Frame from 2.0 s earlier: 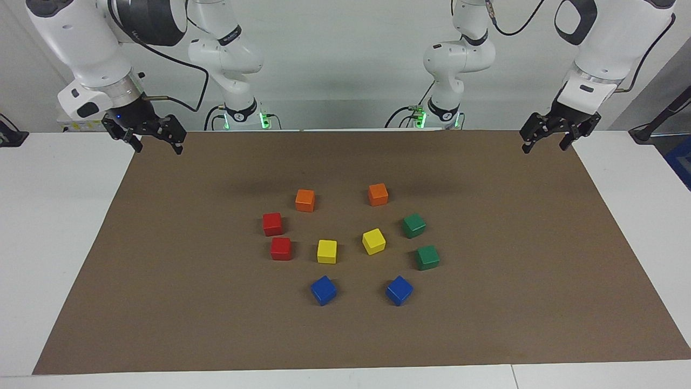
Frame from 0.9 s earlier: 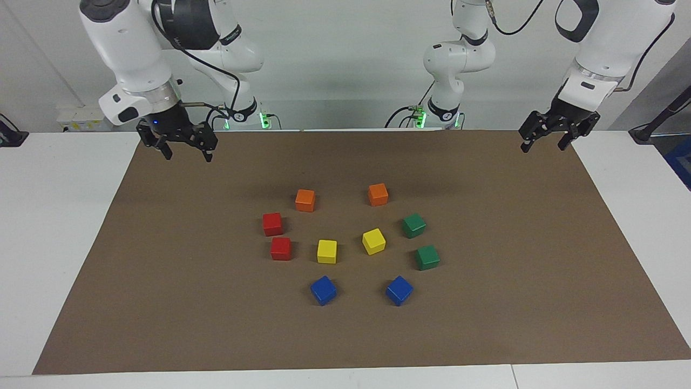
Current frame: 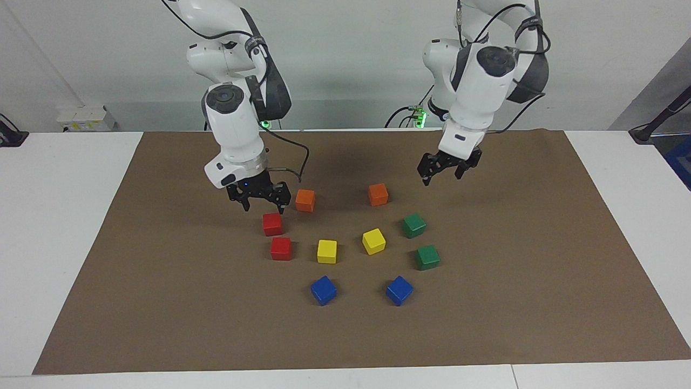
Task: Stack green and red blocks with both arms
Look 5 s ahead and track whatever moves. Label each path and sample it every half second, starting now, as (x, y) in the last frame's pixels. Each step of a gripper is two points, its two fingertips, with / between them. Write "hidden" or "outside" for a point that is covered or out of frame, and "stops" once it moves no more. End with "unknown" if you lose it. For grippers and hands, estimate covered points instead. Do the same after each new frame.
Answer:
red cube: (273, 224) (273, 224) (273, 224) (273, 224) (271, 225) (239, 227) (194, 234) stops
green cube: (413, 225) (413, 225) (413, 225) (413, 225) (413, 225) (417, 226) (470, 222) (531, 214) (541, 215) (537, 218) (534, 219)
robot's left gripper: (427, 184)/(456, 178) (409, 213)/(434, 202) (402, 228)/(425, 215) (403, 233)/(425, 220) (405, 234)/(423, 222) (407, 233)/(419, 225) (456, 227)/(471, 222) (531, 215)/(547, 213) (530, 216)/(546, 215) (527, 220)/(542, 219) (525, 221)/(540, 220)
robot's right gripper: (249, 210)/(280, 212) (255, 220)/(286, 219) (255, 219)/(285, 217) (255, 221)/(285, 219) (260, 227)/(284, 225) (245, 225)/(263, 224) (180, 236)/(200, 233) (187, 236)/(206, 234) (189, 238)/(207, 235) (191, 238)/(208, 236) (186, 238)/(213, 234)

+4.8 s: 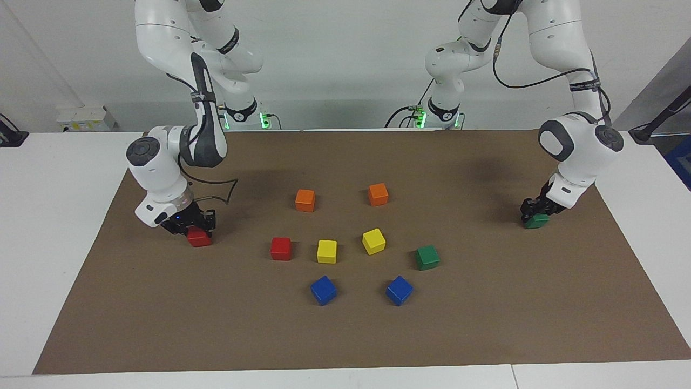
red cube: (281, 249) (281, 249) (281, 249) (281, 249) (281, 249) (281, 249) (280, 249) (278, 249) (245, 242) (198, 226) (184, 223)
green cube: (426, 257) (426, 257) (426, 257) (426, 257) (426, 257) (426, 257) (428, 257) (433, 256) (475, 242) (535, 222) (552, 215)
robot's left gripper: (526, 221)/(541, 219) (524, 222)/(541, 220) (524, 221)/(551, 220) (469, 231)/(499, 225) (422, 250)/(451, 244) (416, 260)/(444, 255) (414, 262)/(442, 257) (418, 262)/(435, 259) (461, 248)/(478, 244) (537, 221)/(554, 218) (543, 219)/(559, 217)
robot's right gripper: (191, 238)/(209, 235) (181, 237)/(212, 233) (184, 212)/(221, 211) (252, 229)/(286, 231) (257, 239)/(289, 242) (270, 243)/(300, 247) (269, 245)/(299, 247) (272, 248)/(296, 250) (245, 244)/(264, 245) (185, 222)/(205, 220) (174, 224)/(193, 222)

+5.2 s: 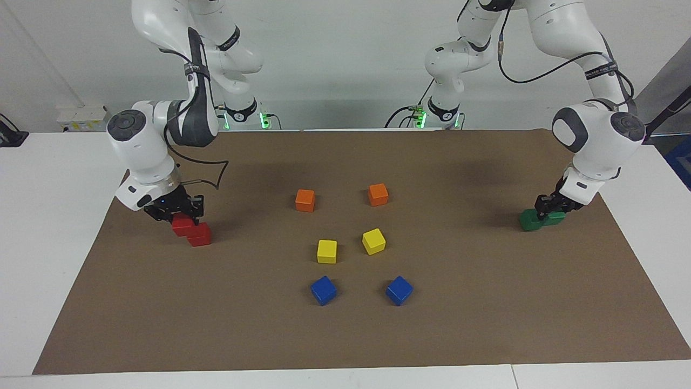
robot's left gripper: (542, 218)/(559, 216) (536, 218)/(552, 216) (537, 218)/(553, 216) (530, 216)/(554, 213) (538, 213)/(566, 210) (560, 184)/(592, 180) (557, 160)/(591, 156) (550, 147)/(584, 145) (539, 147)/(575, 146) (534, 147)/(568, 146) (530, 145)/(563, 144)

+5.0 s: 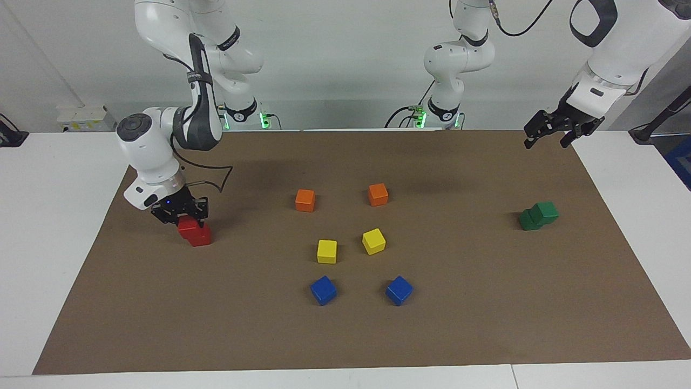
robot's right gripper: (182, 228)/(201, 226) (182, 228)/(201, 226) (183, 228)/(201, 226) (183, 229)/(202, 226) (175, 227)/(207, 223) (164, 218)/(198, 214) (154, 156)/(193, 153) (145, 154)/(185, 151) stops

